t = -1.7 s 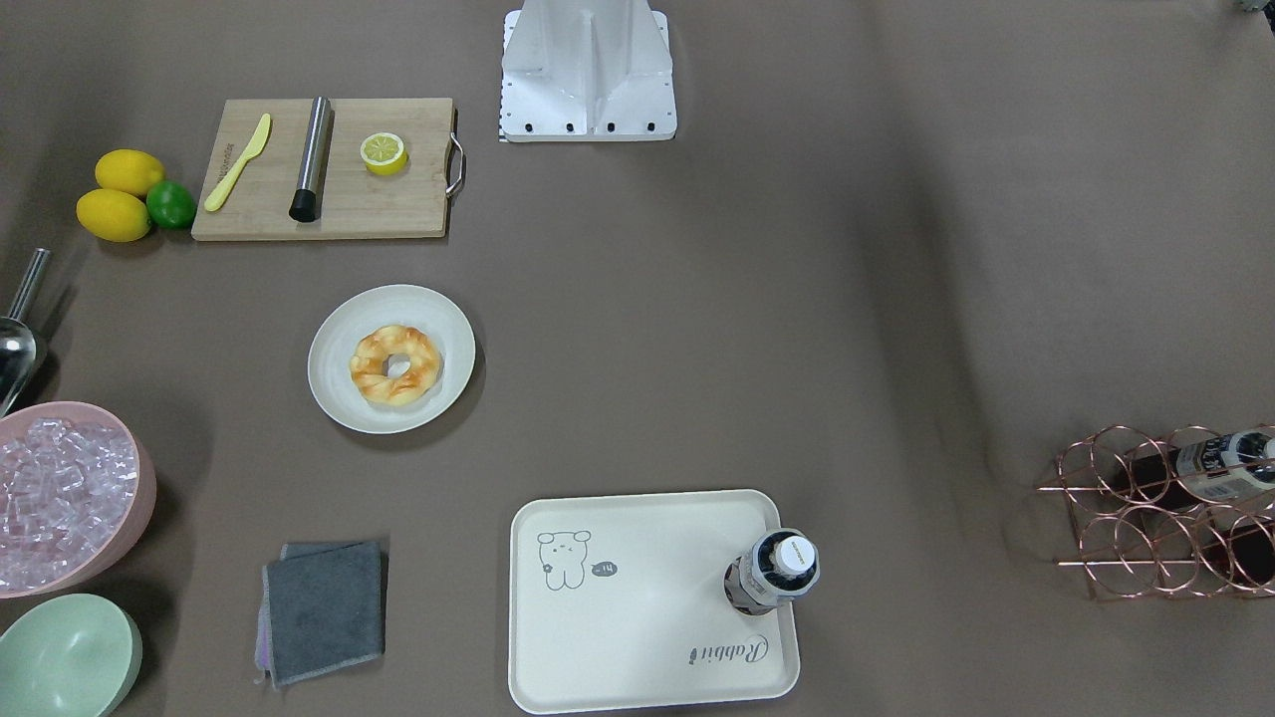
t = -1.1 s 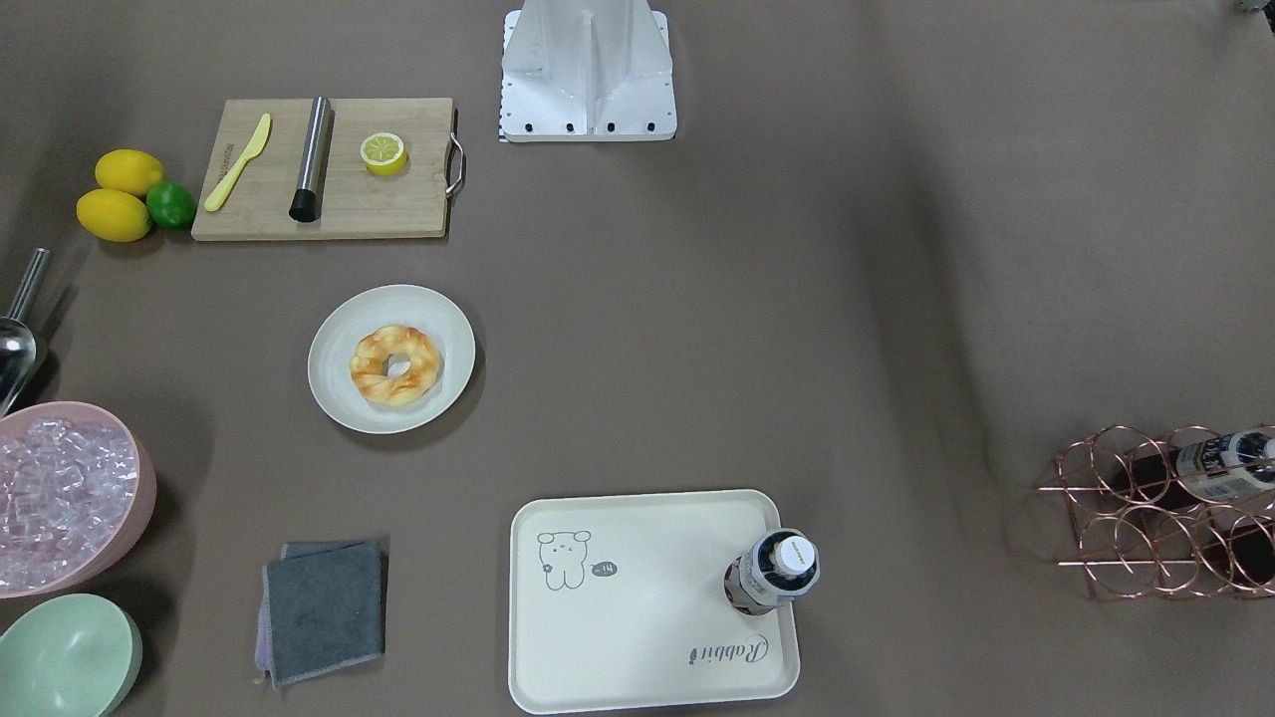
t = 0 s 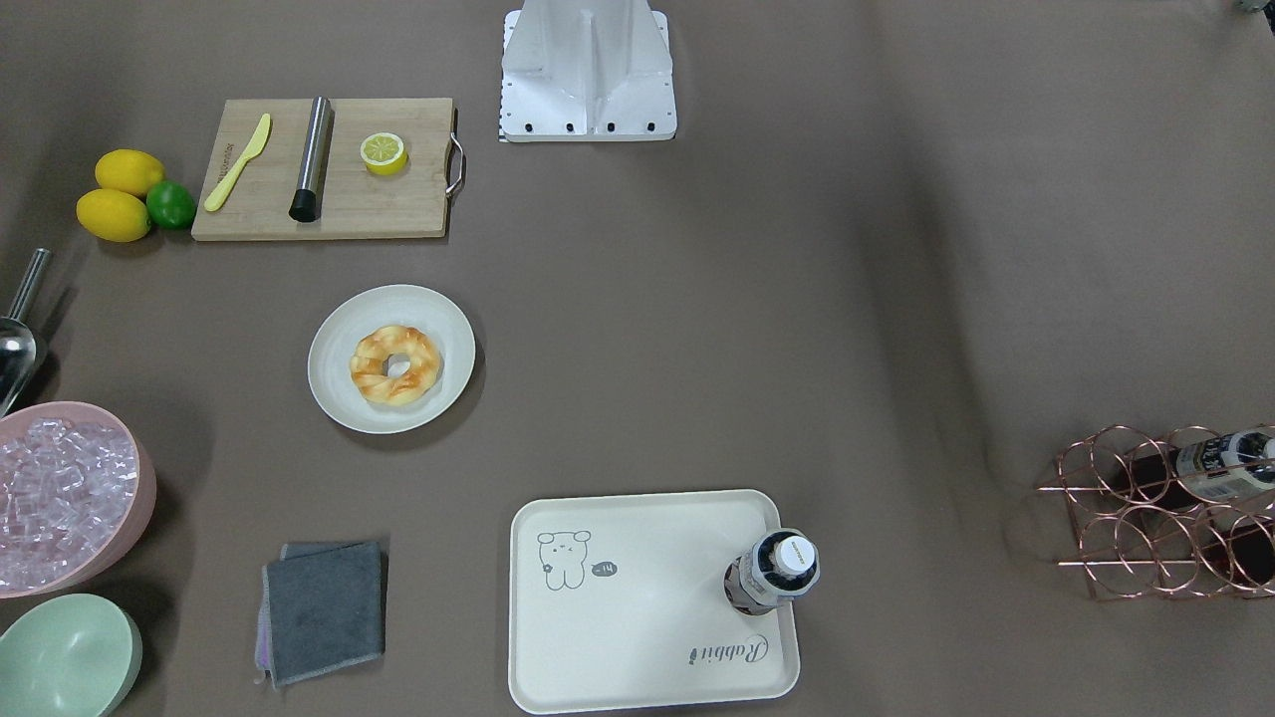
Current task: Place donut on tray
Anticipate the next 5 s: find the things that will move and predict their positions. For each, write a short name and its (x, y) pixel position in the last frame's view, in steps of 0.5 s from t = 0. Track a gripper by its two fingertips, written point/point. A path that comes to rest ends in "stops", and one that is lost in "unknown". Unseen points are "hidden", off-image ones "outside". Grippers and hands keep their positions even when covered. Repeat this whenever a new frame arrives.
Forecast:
black robot gripper: outside outside outside outside outside outside outside outside (224, 295)/(218, 325) (263, 310)/(258, 338) (302, 325)/(297, 351)

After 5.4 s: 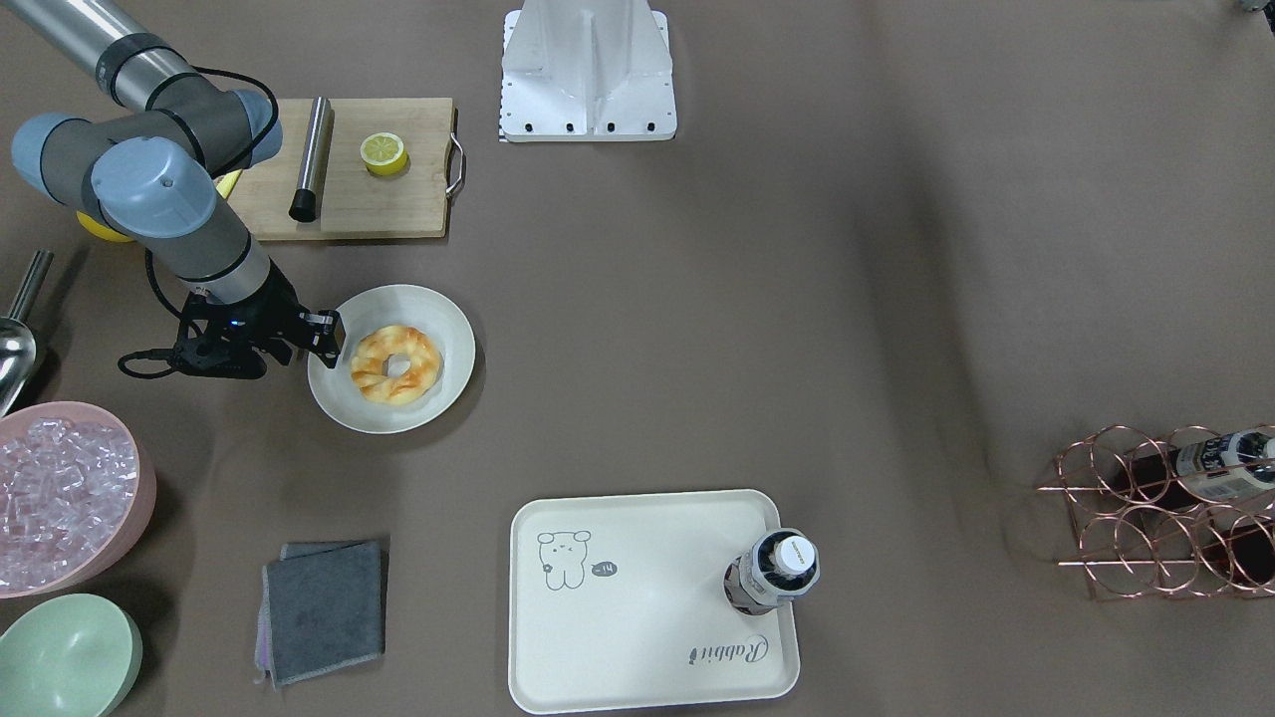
white round plate: (391, 358) (392, 363) (394, 367) (394, 379) (409, 411) (462, 479) (514, 546) (556, 567) (580, 577) (591, 584) (602, 591)
golden donut: (394, 364) (395, 369) (396, 373) (397, 386) (413, 419) (465, 486) (516, 552) (557, 573) (580, 583) (592, 590) (603, 597)
black robot gripper: (337, 339)/(333, 363) (332, 344)/(328, 363) (327, 349)/(323, 363) (319, 361)/(316, 372) (327, 390)/(325, 400) (377, 454)/(374, 463) (427, 517)/(423, 527) (479, 536)/(474, 544) (510, 545)/(504, 554) (525, 551)/(518, 560) (540, 557)/(533, 567)

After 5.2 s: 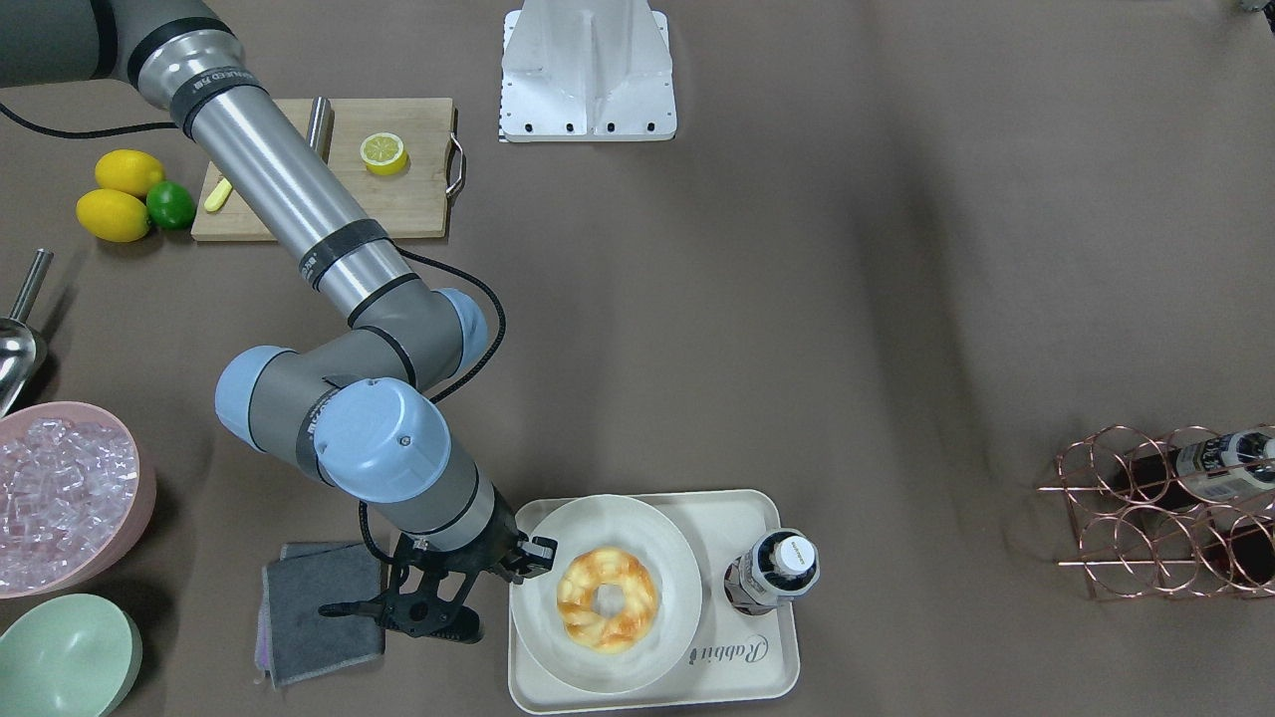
black robot gripper: (546, 560)/(538, 570) (560, 555)/(547, 572) (574, 550)/(557, 575) (522, 529)/(507, 553) (410, 487)/(399, 508) (167, 400)/(160, 418) outside outside outside outside outside

